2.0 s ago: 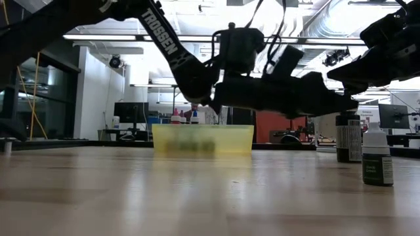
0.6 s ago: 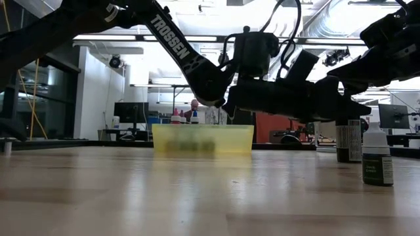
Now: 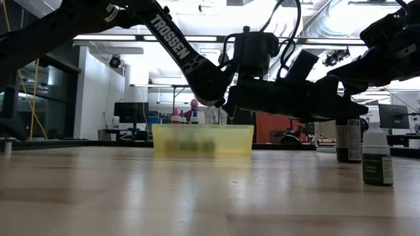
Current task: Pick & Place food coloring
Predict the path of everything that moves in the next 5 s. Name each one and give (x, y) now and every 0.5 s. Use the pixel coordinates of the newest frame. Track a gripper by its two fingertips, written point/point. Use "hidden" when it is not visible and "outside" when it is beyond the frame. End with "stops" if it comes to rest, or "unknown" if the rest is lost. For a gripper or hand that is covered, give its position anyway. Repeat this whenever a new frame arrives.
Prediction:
large black-capped food coloring bottle: (348, 130) (333, 125) (284, 108) (241, 86) (229, 86) (225, 99) (222, 112) (218, 120) (216, 125) (219, 126) (220, 128)
robot's left gripper: (359, 111)/(368, 111) (355, 109)/(364, 106) (292, 95)/(298, 93) (250, 66)/(256, 66) (236, 63)/(242, 63) (229, 82)/(236, 82) (227, 102)/(235, 103) (216, 112)/(224, 113) (213, 116)/(220, 117) (216, 120)/(224, 120) (217, 120)/(226, 120)

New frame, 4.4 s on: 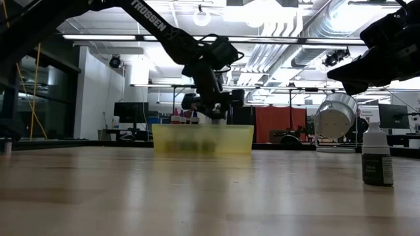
robot's left gripper: (215, 118)/(223, 118) (217, 121)/(226, 120) (218, 121)/(227, 121) (218, 125)/(232, 125) (219, 102)/(233, 103) (224, 58)/(236, 55) (234, 30)/(238, 20) (251, 25)/(228, 15) (318, 52)/(306, 45) (345, 104)/(330, 100) (370, 128)/(360, 129)

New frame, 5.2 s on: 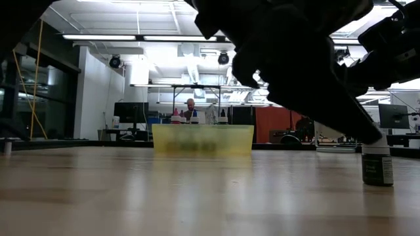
small white-capped green food coloring bottle: (377, 155) (377, 155) (377, 155) (377, 155) (377, 155) (377, 154) (379, 154) (327, 88) (268, 68) (228, 100) (227, 110)
robot's left gripper: (379, 134)/(377, 139) (381, 145)/(380, 154) (387, 147)/(386, 156) (386, 149)/(386, 153) (394, 145)/(395, 148) (402, 152)/(406, 155) (400, 154)/(401, 155) (340, 91)/(342, 90) (273, 69)/(277, 67) (232, 102)/(234, 101) (228, 112)/(230, 111)

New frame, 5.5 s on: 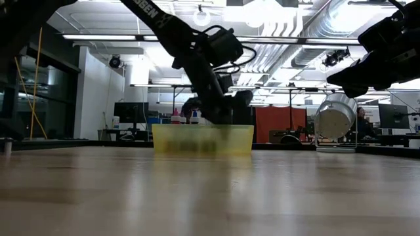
small white-capped green food coloring bottle: (226, 128) (228, 136) (229, 139) stops
robot's left gripper: (227, 127)/(230, 127) (232, 134)/(234, 134) (230, 134)/(236, 134) (230, 133)/(236, 134) (242, 111)/(247, 112) (276, 78)/(281, 77) (326, 31)/(324, 28) (408, 64)/(409, 59) outside outside outside

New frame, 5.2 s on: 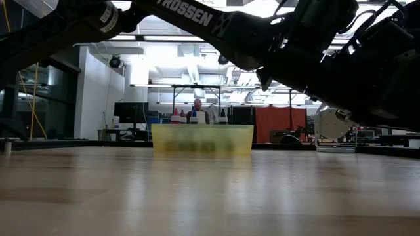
robot's left gripper: outside outside outside outside outside outside outside outside outside (300, 15)/(300, 11) (256, 62)/(258, 60)

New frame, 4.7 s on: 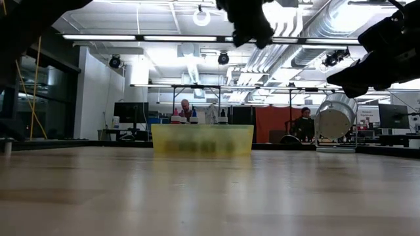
small dark food coloring bottle: (268, 34) (236, 51) (228, 75) (239, 96) (239, 111) (236, 121) (233, 130) (233, 133) (233, 135) stops
robot's left gripper: (273, 40)/(274, 36) (244, 54)/(245, 52) (228, 77)/(231, 75) (240, 97)/(243, 97) (242, 112)/(245, 112) (235, 121)/(238, 121) (228, 127)/(231, 126) (229, 128)/(233, 127) (231, 131)/(237, 130) (229, 133)/(235, 133) (231, 134)/(237, 134)

